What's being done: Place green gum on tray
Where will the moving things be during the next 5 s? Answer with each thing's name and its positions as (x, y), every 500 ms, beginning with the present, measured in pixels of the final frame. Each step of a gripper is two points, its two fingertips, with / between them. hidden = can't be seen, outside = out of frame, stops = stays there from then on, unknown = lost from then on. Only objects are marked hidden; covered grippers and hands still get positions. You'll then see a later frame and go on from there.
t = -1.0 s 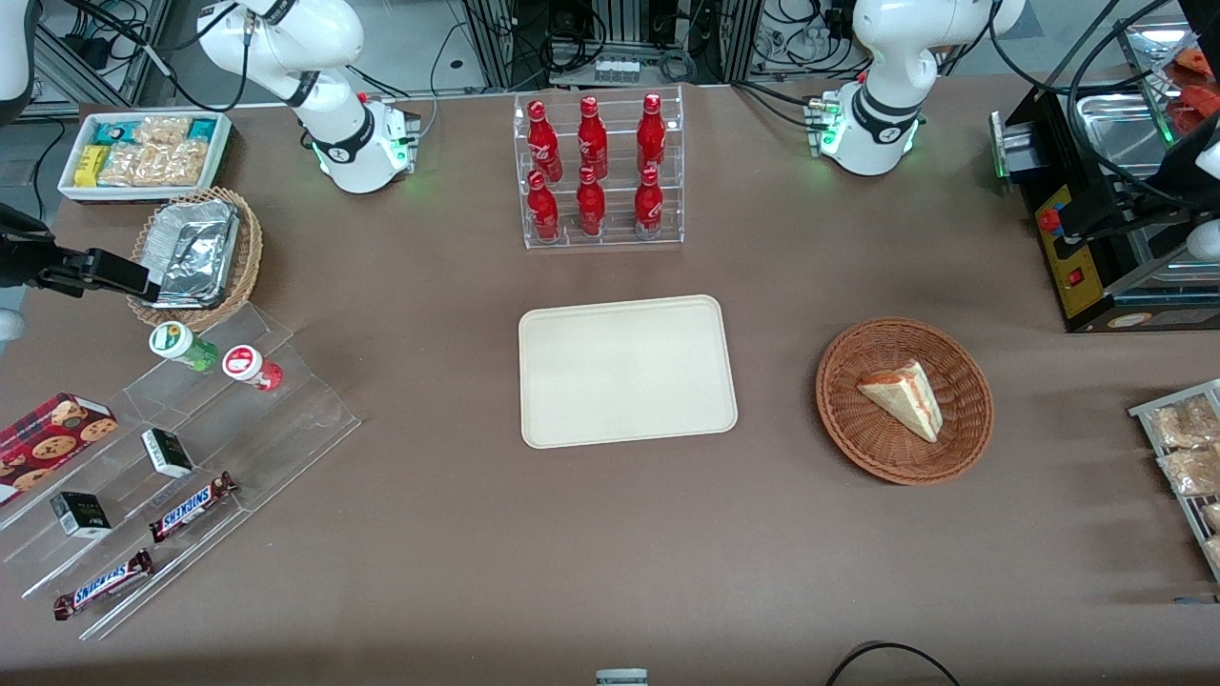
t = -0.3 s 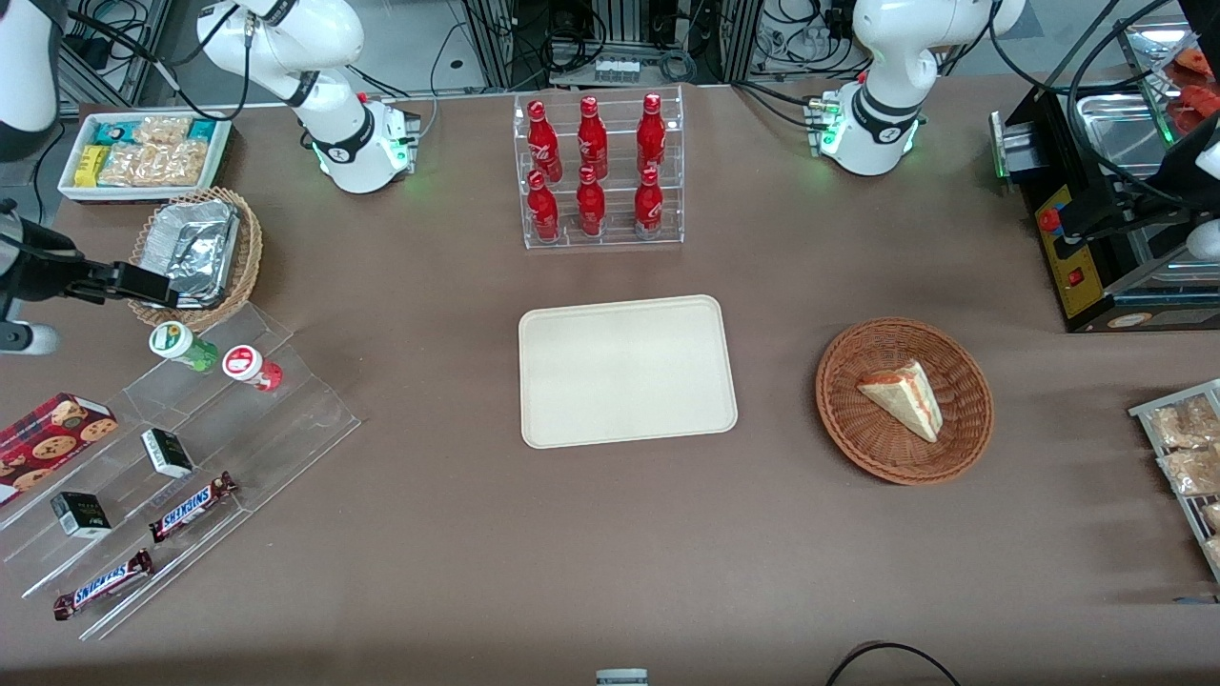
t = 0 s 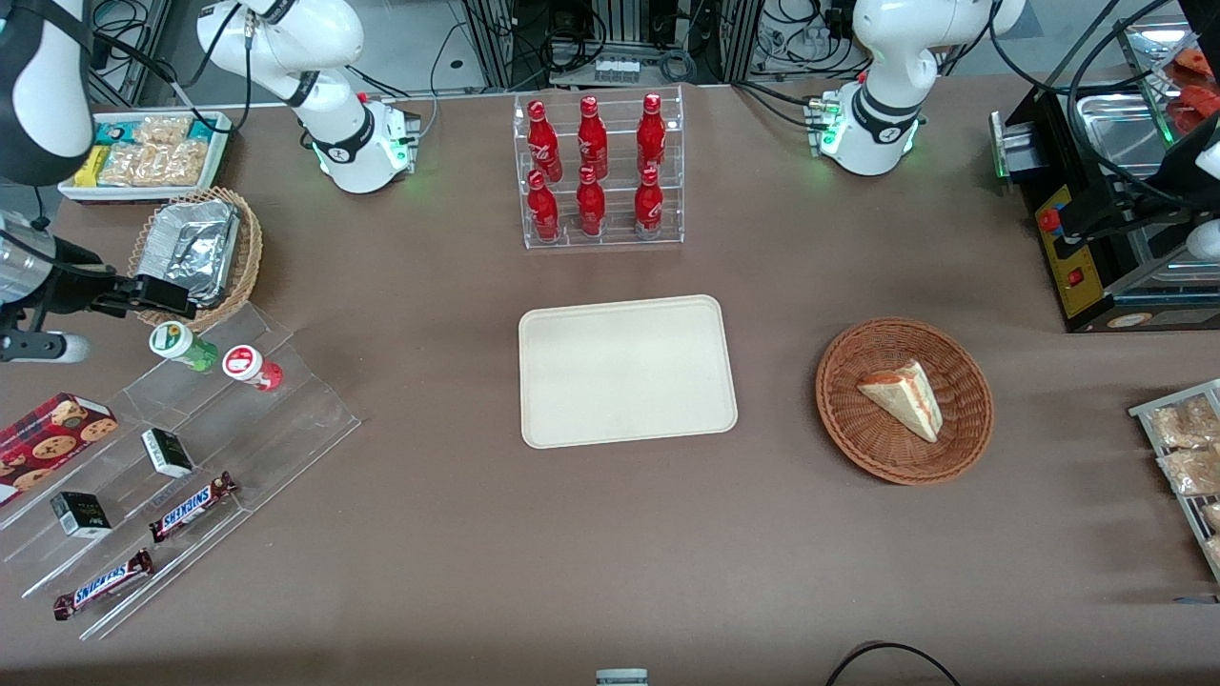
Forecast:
green gum bottle with white lid: (183, 345) (183, 345) (183, 345) (183, 345) (183, 345) (183, 345) (179, 349) (174, 341) (214, 324) (353, 311) hidden
gripper: (129, 312)/(193, 313) (139, 323)/(198, 307) (116, 352)/(174, 320) (127, 362)/(183, 328) (140, 365)/(194, 332) (145, 368)/(196, 336) (159, 364)/(191, 344) (154, 357)/(186, 335) (186, 339)/(222, 317) (323, 323)/(361, 307) (446, 320)/(483, 312)

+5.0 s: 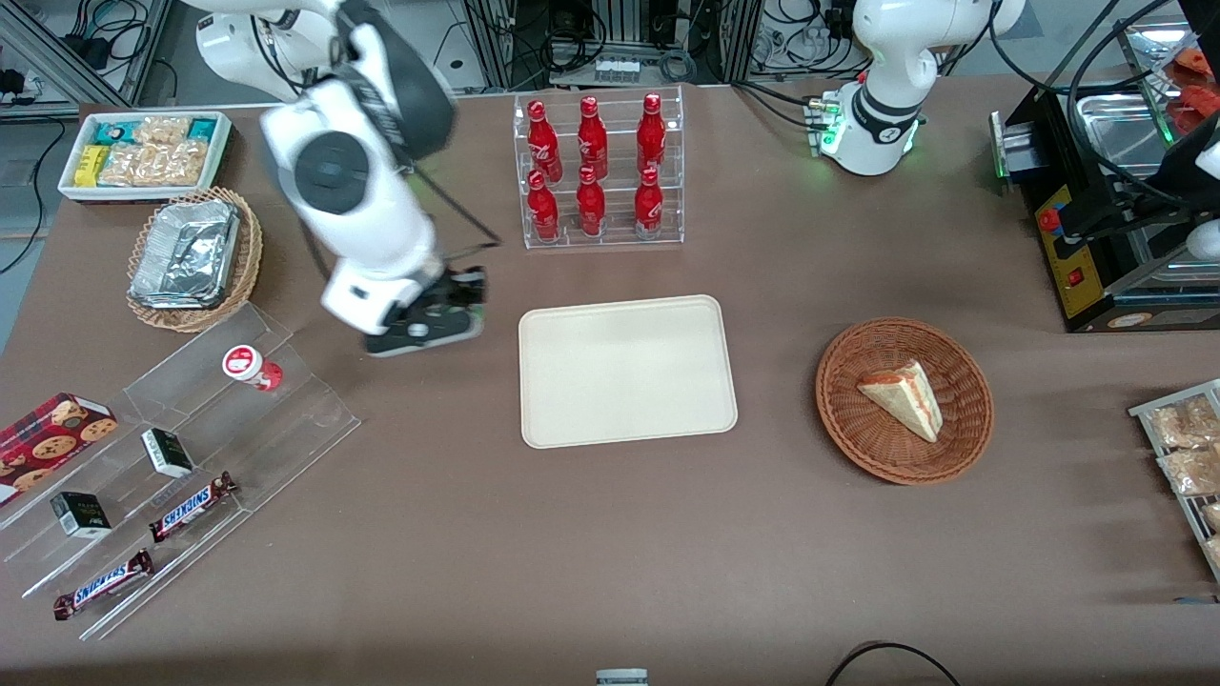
gripper: (434, 320)/(471, 312) (542, 337)/(576, 334) (588, 340)/(619, 340) (603, 351)/(633, 350) (615, 351)/(644, 349) (613, 357)/(643, 355) (603, 361)/(653, 358) (582, 369)/(638, 369) (481, 327)/(545, 328) (311, 287)/(381, 291) (195, 292)/(265, 302)

